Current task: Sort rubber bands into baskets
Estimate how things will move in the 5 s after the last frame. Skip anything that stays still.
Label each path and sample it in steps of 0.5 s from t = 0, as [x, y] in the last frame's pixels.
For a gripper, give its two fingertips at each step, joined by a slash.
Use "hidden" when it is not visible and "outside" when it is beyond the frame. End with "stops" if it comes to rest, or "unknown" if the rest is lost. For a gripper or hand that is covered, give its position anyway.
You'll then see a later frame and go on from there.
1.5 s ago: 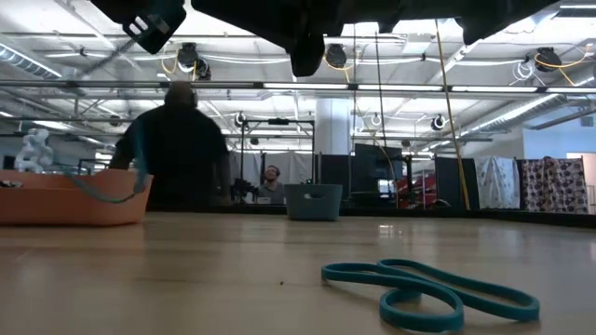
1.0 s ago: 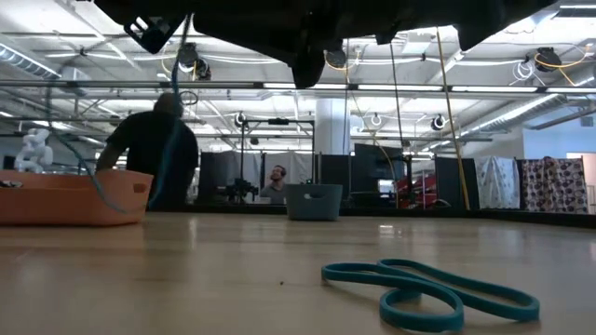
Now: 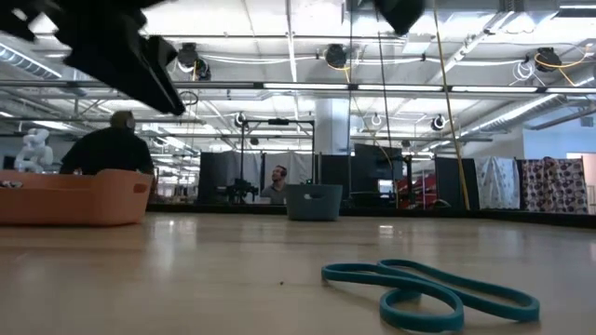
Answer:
teal rubber band: [430, 294] [430, 294] [430, 294] [430, 294] [430, 294] [430, 294] [430, 294] [430, 294] [433, 296] [450, 285] [493, 216]
robot's left gripper: [183, 111]/[171, 109] [195, 134]/[189, 136] [202, 137]/[196, 139] [199, 139]/[191, 141] [199, 138]/[191, 137] [124, 107]/[98, 82] outside outside outside outside outside
robot's right gripper: outside outside outside outside outside outside outside [399, 177]/[371, 175] [414, 287]/[377, 275] [463, 321]/[416, 306] [484, 294]/[458, 289]

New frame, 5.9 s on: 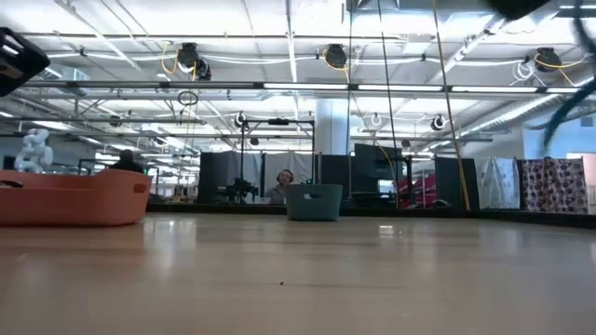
robot's left gripper: outside [4, 92]/outside [25, 97]/outside [24, 97]/outside [24, 96]/outside [24, 97]/outside outside outside outside [78, 146]/[45, 143] [67, 117]/[45, 110]

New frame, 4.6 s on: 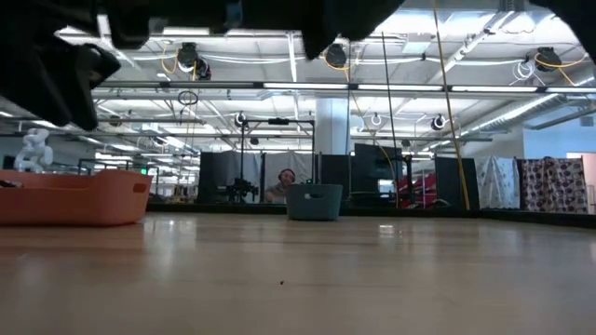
robot's left gripper: [91, 131]/[62, 127] [67, 117]/[45, 110] [62, 133]/[41, 133] [62, 135]/[44, 135] [65, 132]/[46, 132] [69, 127]/[50, 125] [88, 115]/[72, 111] [93, 111]/[78, 106] [97, 102]/[83, 94] [97, 101]/[82, 91] [145, 108]/[131, 102]
robot's right gripper: outside outside outside outside outside [44, 184]/[44, 184] outside outside outside outside outside

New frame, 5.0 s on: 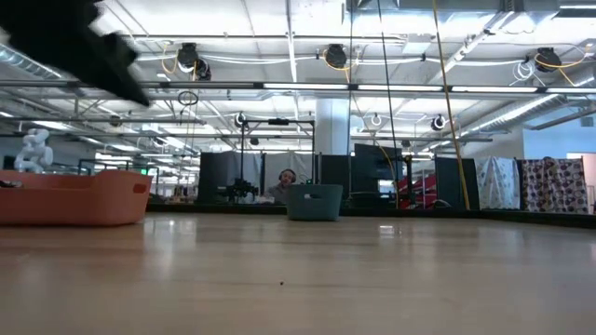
robot's left gripper: [145, 108]/[131, 102] [227, 49]/[217, 31] [265, 39]/[260, 24] [251, 33]/[248, 21] [199, 91]/[199, 83] [180, 117]/[178, 108] [179, 122]/[180, 115] stops
robot's right gripper: outside outside outside [517, 59]/[500, 75] [488, 1]/[486, 2] [455, 91]/[455, 91] [451, 97]/[451, 97] [466, 110]/[466, 110] stops

